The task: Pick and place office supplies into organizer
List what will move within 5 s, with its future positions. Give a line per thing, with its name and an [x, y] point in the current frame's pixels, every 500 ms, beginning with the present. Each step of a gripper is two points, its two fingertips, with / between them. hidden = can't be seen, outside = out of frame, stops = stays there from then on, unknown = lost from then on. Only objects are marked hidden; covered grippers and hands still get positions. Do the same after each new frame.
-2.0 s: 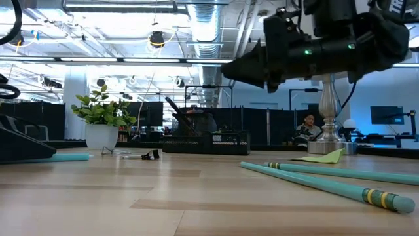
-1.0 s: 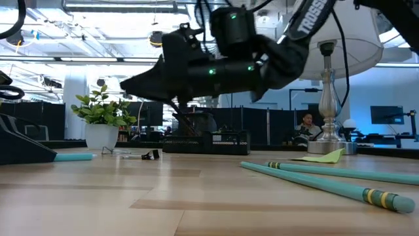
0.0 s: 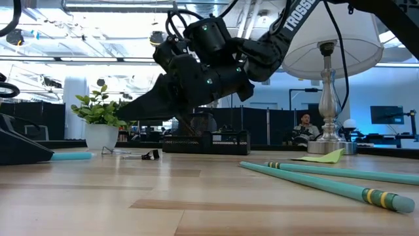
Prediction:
teal pen: [49, 158] [50, 144] [54, 112] [63, 81] [70, 71] [74, 71] [78, 71] [85, 68] [91, 65] [98, 62] [107, 64]
robot's left gripper: [47, 164]/[45, 165] [55, 146]/[53, 146] [62, 110]/[61, 109] [77, 73]/[76, 73] [86, 65]/[86, 64] [92, 66]/[93, 66] [98, 71]/[100, 71] [104, 65]/[105, 65] [110, 64]/[112, 64] [119, 65]/[122, 65] [126, 57]/[129, 58]
robot's right gripper: [120, 113]/[120, 115] [121, 116]/[121, 119] [115, 97]/[119, 103] [114, 49]/[117, 59] [115, 53]/[120, 63] [112, 53]/[117, 63] [116, 49]/[120, 59] [124, 61]/[129, 69] [119, 52]/[124, 61] [121, 48]/[125, 57] [121, 47]/[124, 54]

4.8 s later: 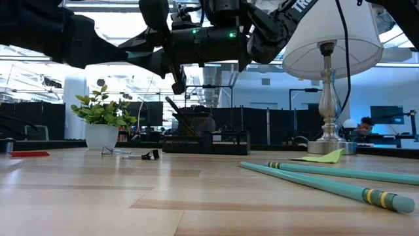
teal pen: [105, 57] [110, 75] [117, 82] [124, 88] [151, 90] [171, 96] [190, 102] [195, 93] [203, 105] [205, 115] [206, 119]
robot's left gripper: [125, 56]/[127, 57] [130, 61]/[132, 61] [135, 47]/[138, 48] [133, 28]/[137, 29] [122, 5]/[128, 5] [113, 6]/[118, 6] [113, 8]/[118, 7] stops
robot's right gripper: [120, 46]/[124, 55] [122, 50]/[123, 51] [127, 52]/[128, 53] [130, 65]/[131, 66] [159, 68]/[160, 68] [193, 68]/[194, 68] [188, 86]/[189, 86] [189, 71]/[190, 72] [199, 90]/[200, 90] [193, 106]/[194, 106] [192, 111]/[197, 111]

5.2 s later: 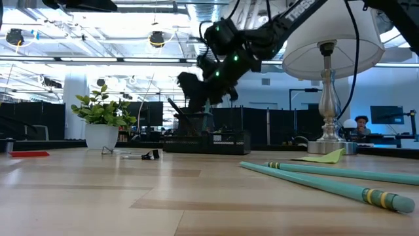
robot's left gripper: [112, 10]/[117, 9] [115, 16]/[119, 15] [114, 21]/[118, 19] [114, 21]/[118, 18] [114, 21]/[118, 18] [114, 21]/[118, 19] [114, 23]/[118, 21] [114, 23]/[118, 21] [113, 25]/[117, 22] stops
robot's right gripper: [188, 103]/[194, 104] [191, 43]/[197, 46] [205, 12]/[209, 20] [285, 22]/[291, 29] [304, 83]/[307, 90] [275, 134]/[281, 136] [275, 149]/[282, 152] [298, 138]/[304, 141] [302, 40]/[307, 44] [268, 68]/[274, 73] [310, 66]/[315, 71]

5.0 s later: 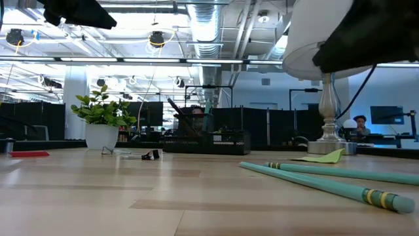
green pencil with yellow bands: [327, 185] [328, 185] [329, 185] [328, 185] [327, 185] [327, 185] [327, 185] [317, 186] stops
green pencil with yellow bands: [350, 173] [350, 173] [350, 173] [350, 173] [348, 174] [346, 173] [344, 174] [336, 176] stops
robot's left gripper: [112, 27]/[116, 25] [112, 27]/[116, 25] [112, 27]/[116, 25] [112, 27]/[116, 25] [112, 28]/[116, 26] [112, 28]/[115, 26] [112, 28]/[115, 26] [111, 29]/[115, 27] [112, 34]/[116, 33] [112, 41]/[116, 40] [112, 44]/[115, 42]
robot's right gripper: [310, 66]/[315, 71] [288, 111]/[293, 115] [289, 125]/[293, 127] [292, 157]/[296, 158] [298, 175]/[303, 176] [297, 185]/[302, 185] [293, 187]/[299, 188] [280, 192]/[286, 192] [273, 191]/[279, 190] stops

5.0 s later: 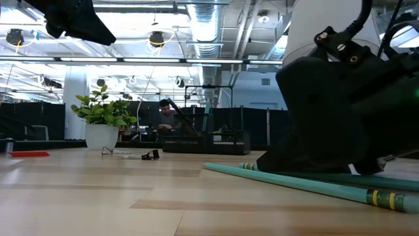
robot's left gripper: [112, 44]/[115, 42] [112, 44]/[115, 42] [111, 45]/[115, 43] [111, 45]/[115, 43] [111, 45]/[115, 43] [111, 45]/[114, 43] [106, 60]/[110, 59] stops
robot's right gripper: [276, 192]/[277, 192] [263, 190]/[263, 190] [257, 180]/[257, 180] [257, 177]/[257, 177] [255, 177]/[266, 176] [292, 188]/[301, 188] [290, 198]/[299, 197] [293, 203]/[301, 200] [282, 184]/[289, 181] [275, 186]/[283, 184] [283, 147]/[289, 145]

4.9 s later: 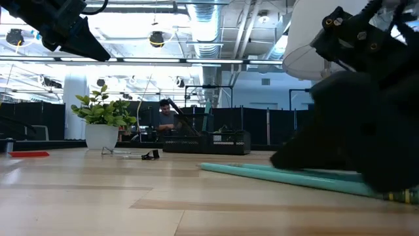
robot's left gripper: [106, 60]/[110, 59] [106, 60]/[109, 59] [106, 61]/[110, 59] [106, 61]/[110, 59] [106, 61]/[109, 59] [106, 61]/[109, 59] [105, 62]/[109, 61] [102, 67]/[105, 66] [126, 55]/[124, 53] [181, 98]/[180, 97] [208, 128]/[206, 131]
robot's right gripper: [278, 163]/[284, 160] [398, 110]/[389, 115] outside outside outside/[413, 202] [363, 199]/[365, 196] [360, 197]/[360, 197] [353, 189]/[353, 189] [334, 179]/[335, 178] [329, 175]/[330, 175] [326, 170]/[327, 170]

